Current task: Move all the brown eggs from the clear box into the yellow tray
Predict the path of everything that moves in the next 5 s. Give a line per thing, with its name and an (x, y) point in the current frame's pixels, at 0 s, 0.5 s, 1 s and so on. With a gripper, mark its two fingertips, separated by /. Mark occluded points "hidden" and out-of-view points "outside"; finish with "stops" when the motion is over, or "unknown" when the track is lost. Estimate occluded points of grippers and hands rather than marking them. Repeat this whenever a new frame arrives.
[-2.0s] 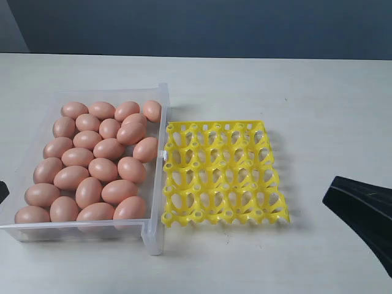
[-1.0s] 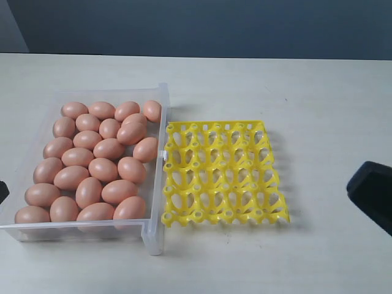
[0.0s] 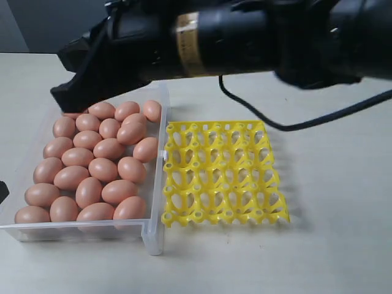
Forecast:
brown egg: (132, 170) (132, 170) (132, 170) (134, 172) (140, 178) (142, 180) (140, 180) (141, 171) (141, 167) hidden hidden
brown egg: (131, 133) hidden hidden hidden hidden hidden hidden hidden hidden hidden (137, 140)
brown egg: (146, 150) (146, 150) (146, 150) (146, 150) (146, 150) (146, 150) (146, 150) (146, 150) (146, 151) (145, 158) (145, 156)
robot's right gripper: (64, 54)/(64, 54) (117, 103)/(117, 103) (114, 162)/(122, 131) (123, 180)/(126, 149) (122, 184)/(123, 166) (118, 163)/(118, 162) (124, 183)/(130, 153) (134, 187)/(138, 154) (132, 183)/(134, 155) (124, 165)/(126, 137) (127, 139)/(137, 112)

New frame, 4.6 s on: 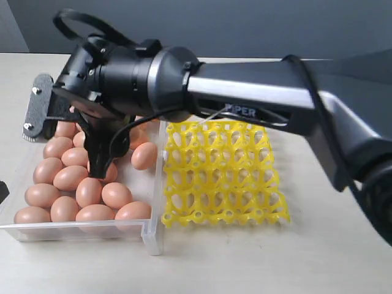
brown egg: hidden hidden (117, 99) hidden hidden (185, 88) (180, 101) (177, 116) (179, 121) (179, 121) hidden
robot's right gripper: (111, 147)/(115, 118) (131, 144)/(142, 120) (90, 100)/(110, 78) (123, 44)/(150, 20) (192, 65)/(220, 51) (170, 79)/(190, 71) (167, 90)/(185, 83) (164, 112)/(181, 106) (167, 117)/(184, 111) (167, 117)/(184, 110) (170, 120)/(188, 114)

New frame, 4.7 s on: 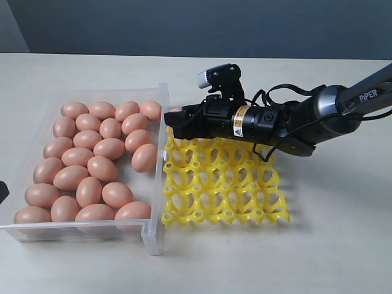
brown egg: (179, 121) hidden hidden hidden hidden (182, 135) stops
brown egg: (117, 195) (117, 195) (117, 195) (117, 195) (117, 195) (117, 195) (118, 193) (121, 191) (123, 188) (123, 182) (121, 180)
brown egg: (133, 215) (133, 215) (133, 215) (133, 215) (133, 215) (133, 215) (132, 215) (133, 215) (134, 212) (135, 203) (133, 199)
robot's right gripper: (167, 117)/(185, 111) (169, 123)/(191, 114) (173, 93)/(199, 84) (126, 151)/(140, 119) (142, 162)/(153, 137) (101, 177)/(110, 167) (102, 198)/(108, 187) (103, 206)/(115, 182) (100, 196)/(116, 169) (107, 189)/(117, 170) (114, 193)/(123, 172)

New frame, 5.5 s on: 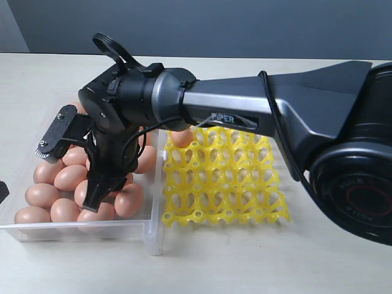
brown egg: (119, 181) hidden hidden hidden hidden (210, 83) (212, 97) (189, 83) hidden hidden (192, 51)
brown egg: (129, 200) (137, 202) (140, 203) (130, 201) (123, 191) (121, 183) stops
robot's right gripper: (113, 194)/(123, 173) (122, 210)/(133, 184) (119, 206)/(130, 179) (96, 149)/(113, 122) (107, 52)/(137, 30) (201, 52)/(237, 35) (206, 119)/(234, 110) (172, 122)/(198, 110) outside outside (201, 82)/(236, 60)

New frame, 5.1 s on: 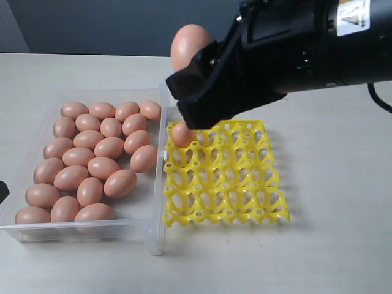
brown egg: (192, 51) (184, 97) (181, 125) (182, 136) (181, 150) (182, 154) (182, 154) hidden hidden hidden hidden
robot's right gripper: (173, 86)/(206, 61) (160, 133)/(185, 115) (171, 140)/(194, 126) (172, 142)/(196, 128) (172, 142)/(196, 127) (173, 115)/(201, 102) (139, 147)/(148, 138) (132, 195)/(137, 175) (116, 181)/(119, 161) (109, 193)/(111, 172) (111, 193)/(113, 173)

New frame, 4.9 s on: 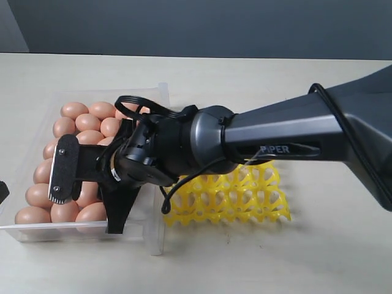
brown egg: hidden hidden hidden (126, 184) hidden hidden hidden hidden hidden hidden (217, 123)
robot's right gripper: (111, 194)/(113, 174) (118, 196)/(121, 175) (114, 201)/(118, 170) (110, 201)/(114, 173) (119, 196)/(119, 196) (103, 187)/(109, 156) (113, 195)/(117, 174) (117, 203)/(120, 174) (106, 173)/(115, 143) (72, 64)/(101, 35) (202, 118)/(235, 107)

